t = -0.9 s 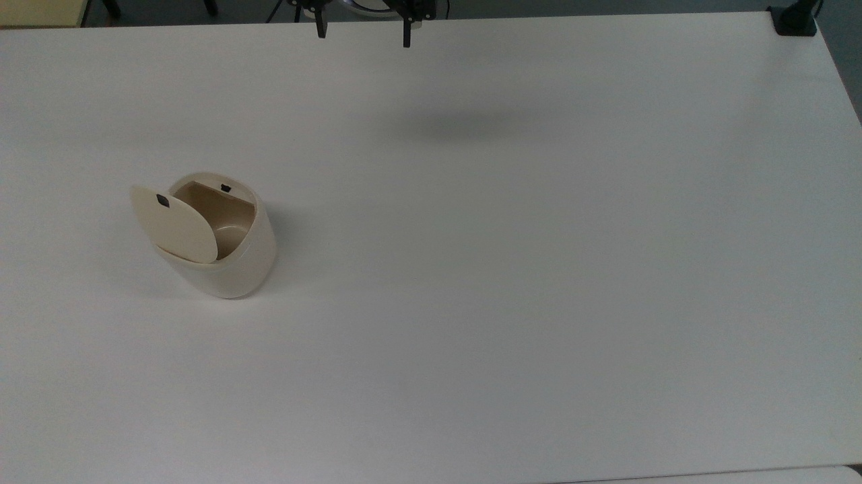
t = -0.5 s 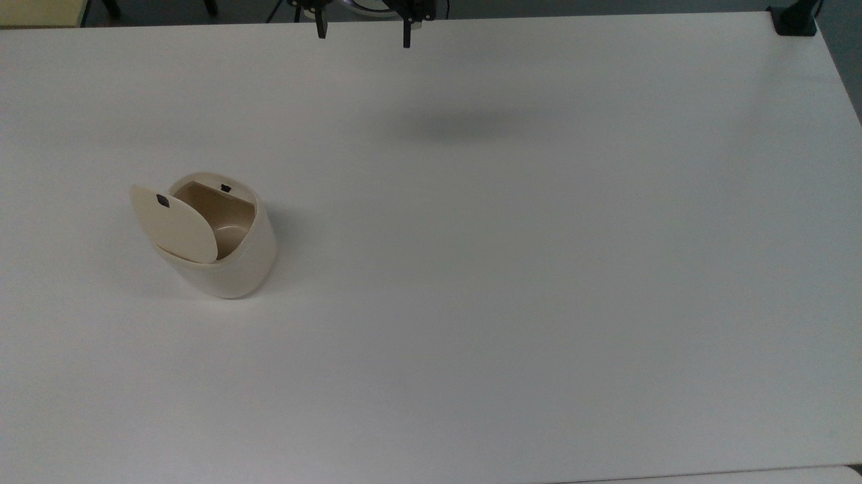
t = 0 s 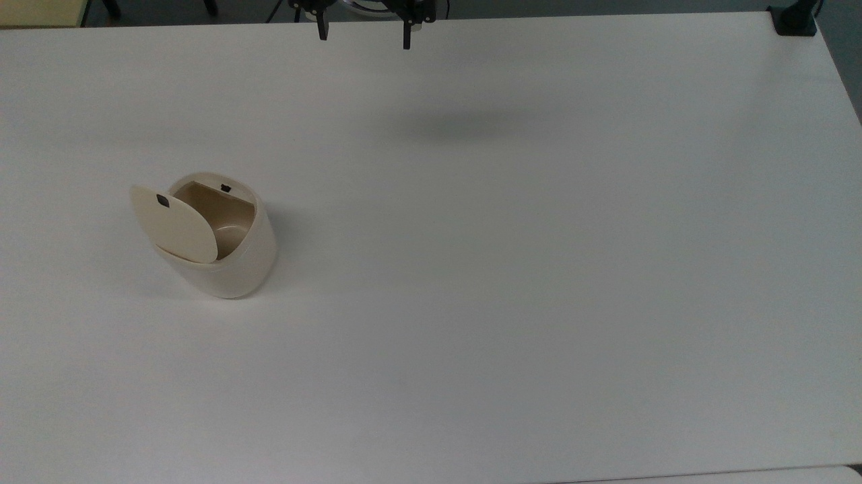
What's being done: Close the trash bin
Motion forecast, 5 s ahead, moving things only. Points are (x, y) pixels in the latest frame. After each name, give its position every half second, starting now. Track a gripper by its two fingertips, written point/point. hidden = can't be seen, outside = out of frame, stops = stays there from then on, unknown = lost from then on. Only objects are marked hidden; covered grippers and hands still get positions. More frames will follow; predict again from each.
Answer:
beige trash bin lid: (175, 225) (175, 225) (175, 225) (175, 225) (175, 225) (175, 225) (175, 225) (180, 221) (193, 215) (203, 219) (203, 220)
gripper: (329, 38)/(403, 46) (354, 49)/(379, 51) (367, 51)/(367, 51) (320, 84)/(321, 85) (202, 140)/(203, 140) (127, 180)/(127, 180) (128, 200)/(129, 201) (151, 190)/(152, 190) (183, 177)/(184, 177) (212, 194)/(212, 195) (212, 198)/(213, 198)

